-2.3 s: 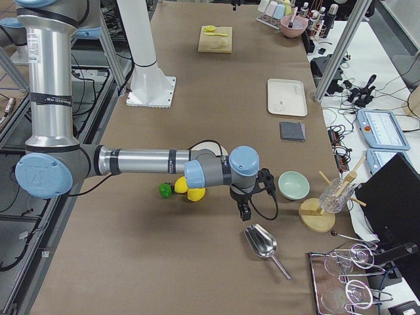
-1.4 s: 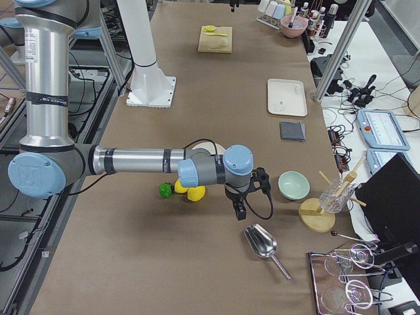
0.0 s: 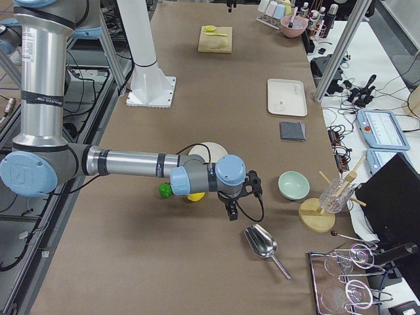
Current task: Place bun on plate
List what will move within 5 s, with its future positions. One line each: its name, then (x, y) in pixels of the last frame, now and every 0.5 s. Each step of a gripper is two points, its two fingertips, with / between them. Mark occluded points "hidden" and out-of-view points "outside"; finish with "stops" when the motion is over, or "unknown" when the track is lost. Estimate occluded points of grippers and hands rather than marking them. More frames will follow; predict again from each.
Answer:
round cream plate: (208, 159) (208, 159) (208, 159) (208, 159) (210, 157) (212, 155) (214, 144) (217, 117) (220, 91) stops
robot's left gripper: (233, 10)/(228, 15) (233, 10)/(228, 14) (233, 10)/(228, 15) (233, 10)/(229, 15) (234, 10)/(229, 15) (235, 10)/(230, 14) (235, 9)/(230, 14) (231, 8)/(227, 12) (227, 16)/(224, 20) (224, 30)/(221, 35) (225, 38)/(222, 43)
robot's right gripper: (225, 192)/(231, 214) (227, 187)/(232, 209) (225, 164)/(228, 182) (219, 164)/(223, 179) (217, 172)/(220, 181) (217, 174)/(218, 177) (221, 161)/(221, 162) (229, 123)/(229, 124) (219, 101)/(219, 102) stops

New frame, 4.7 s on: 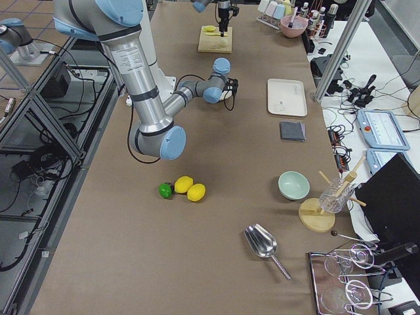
small pale bun: (223, 43) (223, 43) (224, 43) (226, 44) (228, 46) (228, 55) (223, 73) (221, 85) (219, 91) stops
robot's left gripper: (224, 34)/(221, 38) (226, 39)/(222, 44) (224, 42)/(221, 46) (222, 44)/(220, 46) (224, 45)/(222, 47) (228, 56)/(228, 57) (220, 77)/(219, 79) (220, 87)/(220, 90) (219, 91)/(218, 94) (219, 87)/(218, 92) (230, 60)/(228, 67)
robot's right gripper: (215, 100)/(215, 100) (216, 101)/(216, 102) (220, 97)/(219, 105) (223, 93)/(220, 106) (224, 92)/(221, 105) (233, 94)/(230, 108) (240, 112)/(239, 127) (238, 128)/(239, 144) (239, 130)/(240, 147) (241, 133)/(242, 150) (242, 137)/(244, 155)

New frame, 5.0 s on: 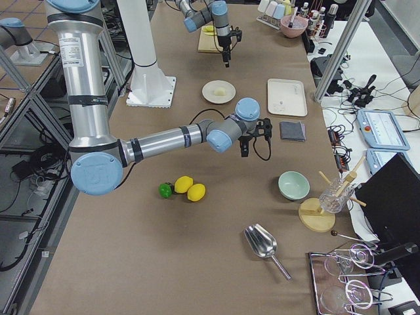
robot's left gripper: (228, 63)/(226, 69) (247, 26)/(243, 32) (249, 3)/(244, 8) (243, 3)/(239, 7) (242, 4)/(238, 8) (240, 6)/(236, 10) (240, 6)/(236, 10) (240, 4)/(237, 9) stops
robot's right gripper: (242, 135)/(243, 153) (243, 159)/(246, 178) (238, 180)/(241, 200) (236, 189)/(239, 211) (239, 193)/(243, 215) (241, 192)/(246, 214) (242, 192)/(247, 214) (242, 193)/(247, 215) (241, 193)/(246, 215) (242, 192)/(247, 214) (244, 189)/(249, 211)

